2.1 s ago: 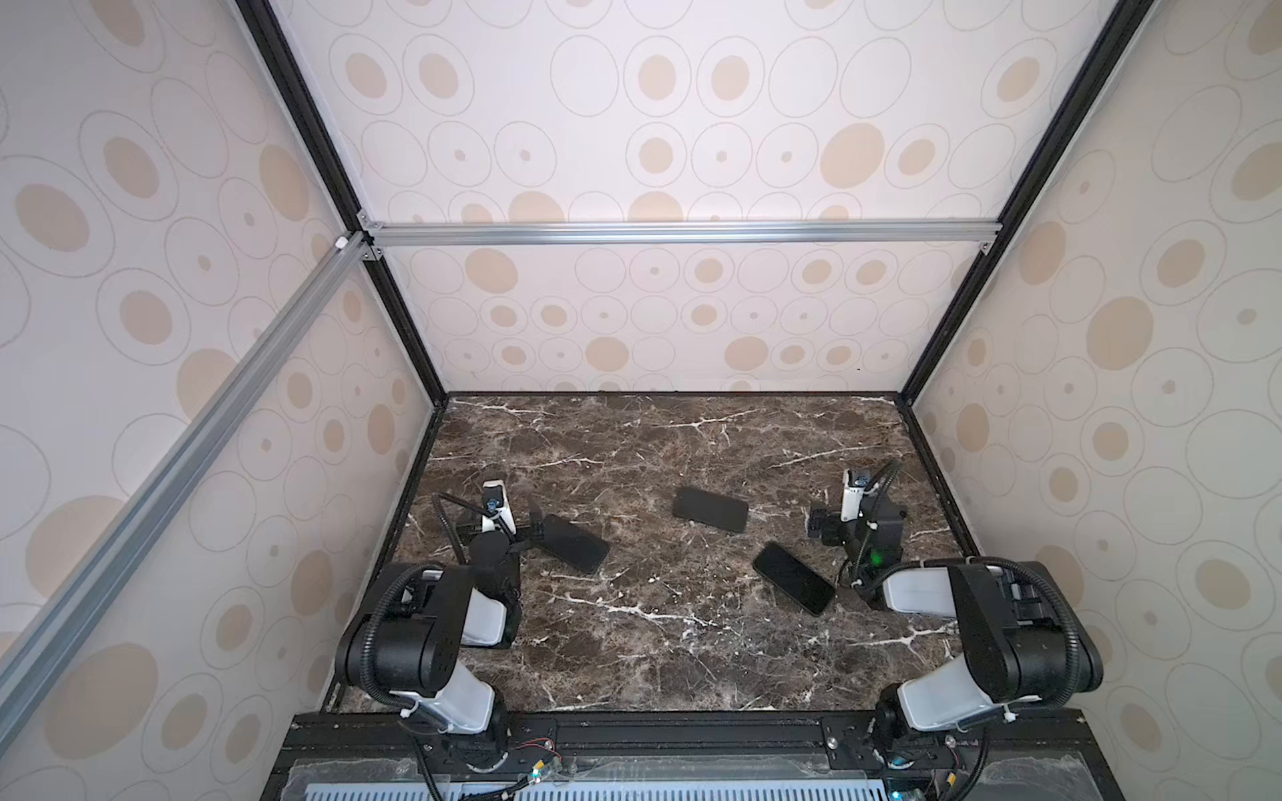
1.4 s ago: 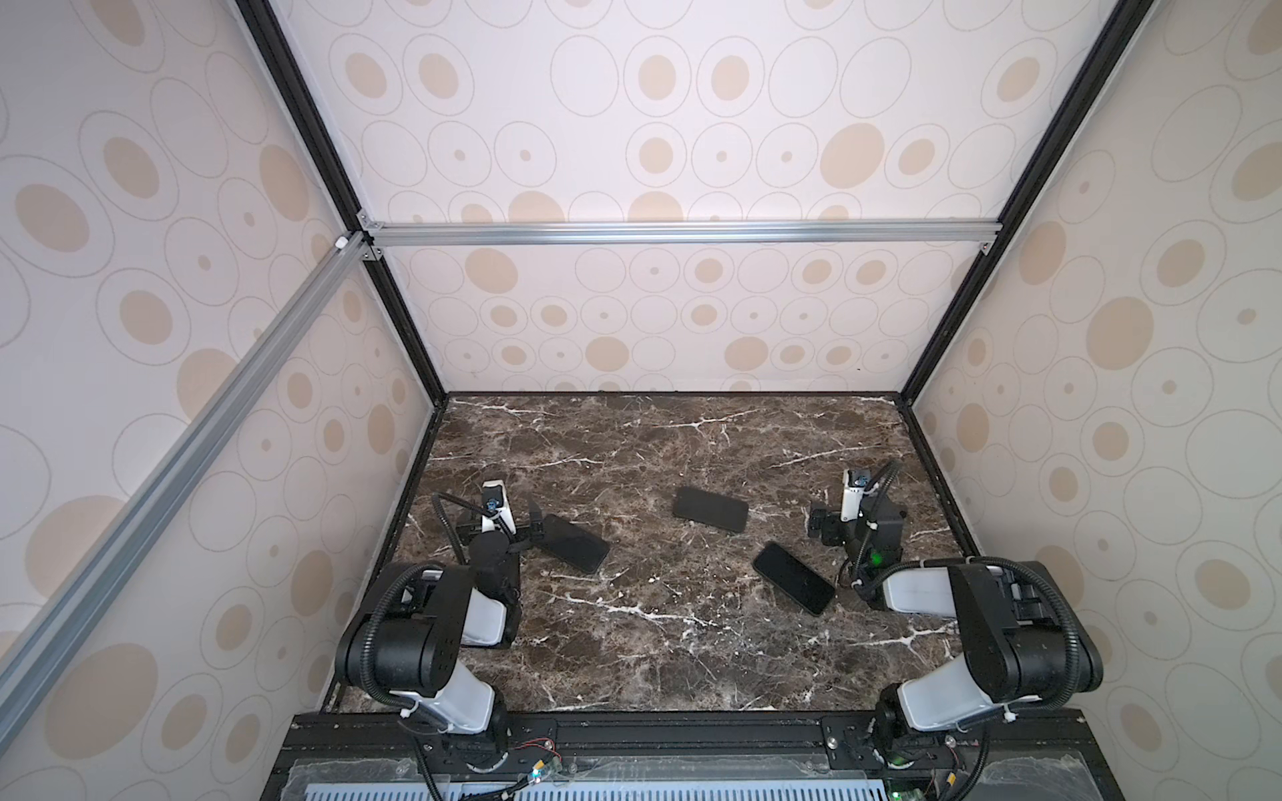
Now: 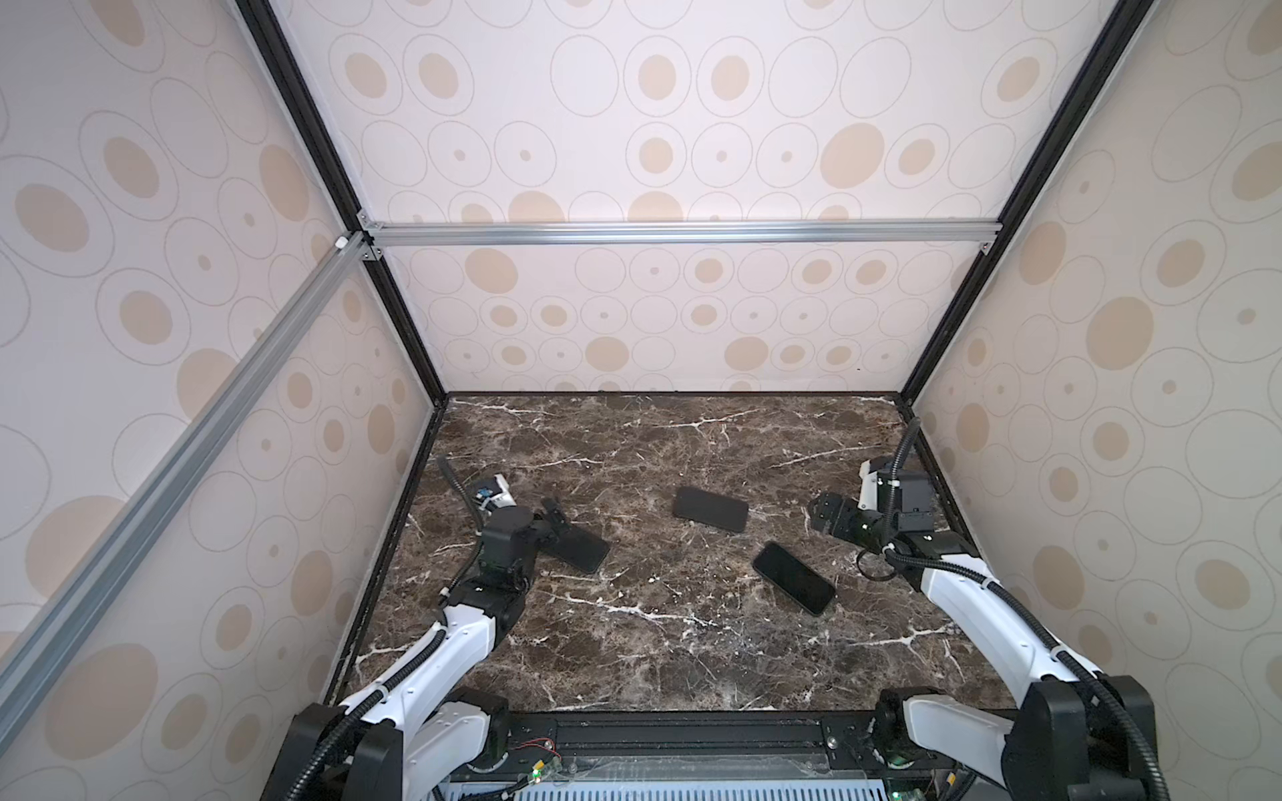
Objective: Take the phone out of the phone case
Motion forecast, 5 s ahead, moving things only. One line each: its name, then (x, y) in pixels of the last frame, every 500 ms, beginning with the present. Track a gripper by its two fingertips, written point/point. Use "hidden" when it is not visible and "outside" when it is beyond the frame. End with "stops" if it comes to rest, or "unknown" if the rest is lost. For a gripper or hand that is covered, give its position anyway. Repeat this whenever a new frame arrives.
black phone in case: (793, 577) (793, 577) (793, 577) (791, 577) (784, 578) (783, 579) (783, 579) (774, 571) (750, 559) (729, 562) (722, 565)
robot's left gripper: (518, 515)/(559, 493) (617, 530)/(661, 527) (635, 524)/(678, 524) (635, 521)/(678, 521) (633, 520)/(677, 520) (625, 527)/(665, 522) (630, 526)/(668, 521) (635, 527)/(672, 523) (665, 539)/(700, 535) (695, 538)/(724, 534) (705, 539)/(719, 537)
robot's right gripper: (811, 505)/(854, 521) (779, 551)/(821, 563) (777, 559)/(820, 568) (778, 569)/(821, 580) (767, 584)/(811, 590) (762, 592)/(806, 587) (766, 589)/(802, 584) (764, 585)/(799, 581) (735, 570)/(764, 574) (711, 565)/(737, 565) (707, 569)/(733, 568)

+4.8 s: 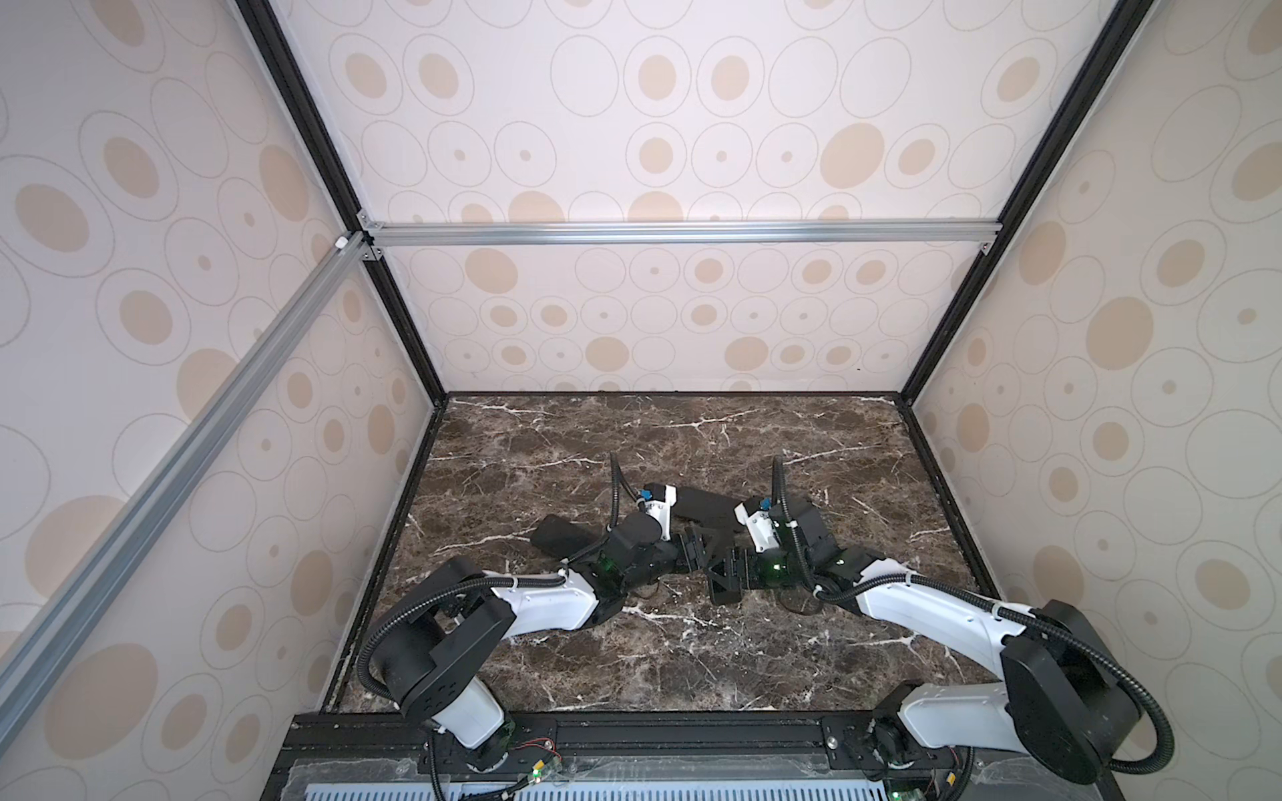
black phone in case: (723, 565) (721, 565) (720, 563) (713, 548) (703, 524) (695, 505) stops
robot's left gripper: (702, 539)/(721, 536) (708, 540)/(717, 539) (715, 539)/(718, 538) (704, 527)/(707, 527) (677, 490)/(679, 490) (679, 486)/(680, 486) (680, 484)/(681, 485) (681, 484)/(681, 485) (680, 483)/(682, 488) (686, 498)/(687, 504) (695, 509)/(696, 512)
robot's right gripper: (708, 568)/(733, 567) (706, 567)/(732, 565) (706, 567)/(732, 564) (707, 548)/(741, 541) (731, 510)/(748, 505) (725, 492)/(725, 485) (712, 503)/(709, 498) stops

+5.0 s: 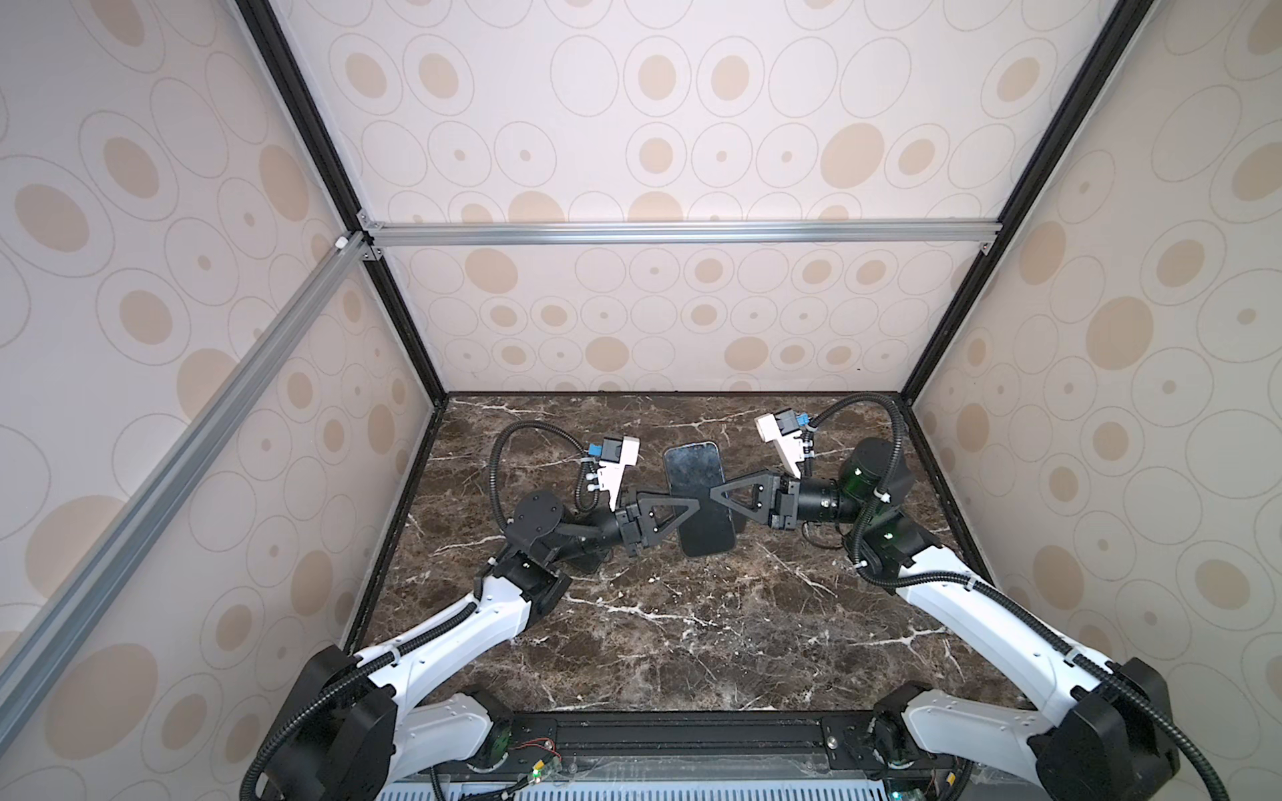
robot's right gripper: (713, 493)/(712, 492) (716, 497)/(715, 496) (716, 495)/(716, 494) (730, 474)/(731, 461) (723, 444)/(722, 437) stops

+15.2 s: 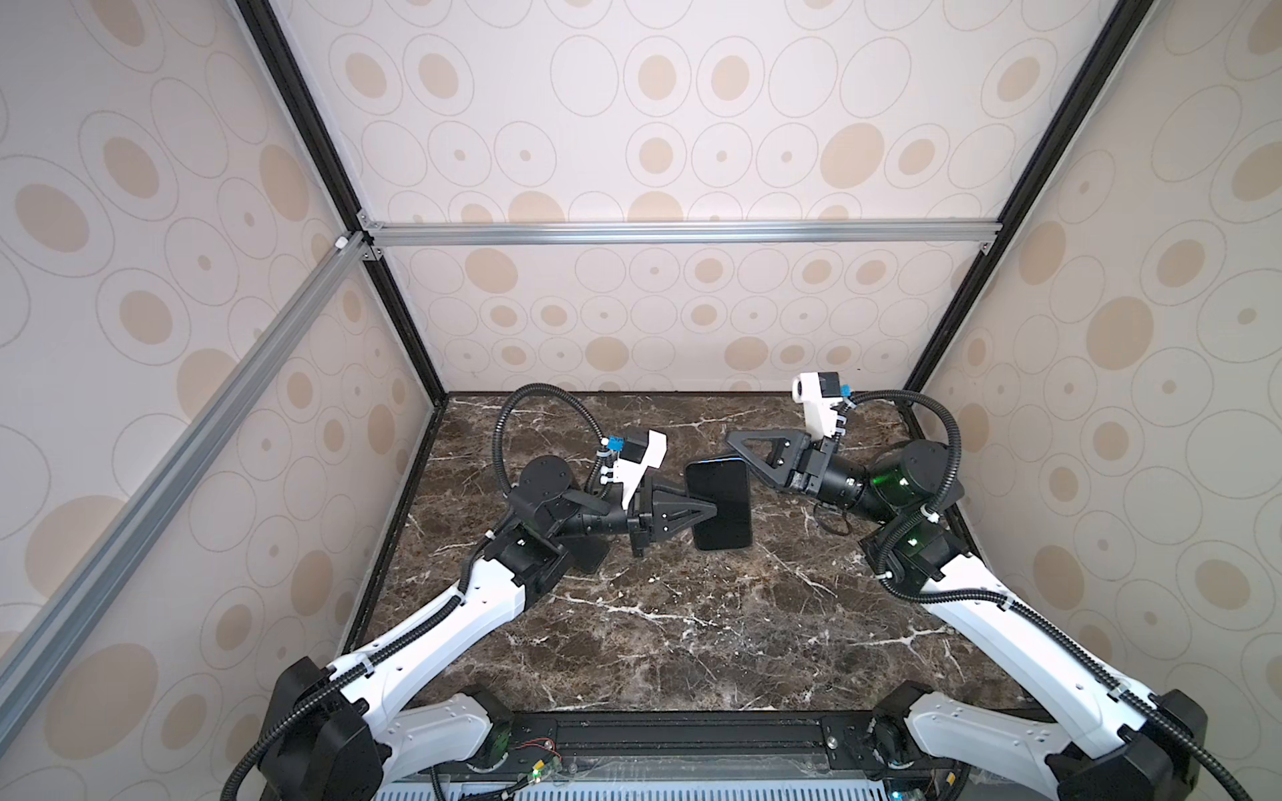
black phone in case: (717, 503) (715, 495) (715, 493) (716, 494) (718, 494) (716, 491) (694, 464) (681, 454) stops
robot's left gripper: (712, 513)/(712, 517) (711, 508)/(711, 511) (711, 507)/(711, 510) (710, 505)/(711, 509) (713, 510)/(713, 514) (714, 505)/(715, 509) (684, 476)/(685, 480) (676, 469)/(677, 473) (676, 464)/(677, 468) (674, 462)/(675, 466) (675, 468)/(676, 485)
robot's right gripper: (726, 441)/(724, 442) (721, 432)/(719, 432) (720, 431)/(719, 432) (714, 427)/(712, 428) (711, 426)/(710, 427) (731, 425)/(728, 425) (759, 467)/(764, 454) (735, 484)/(734, 469) (718, 481)/(716, 475) (718, 479)/(717, 475) (734, 482)/(733, 479)

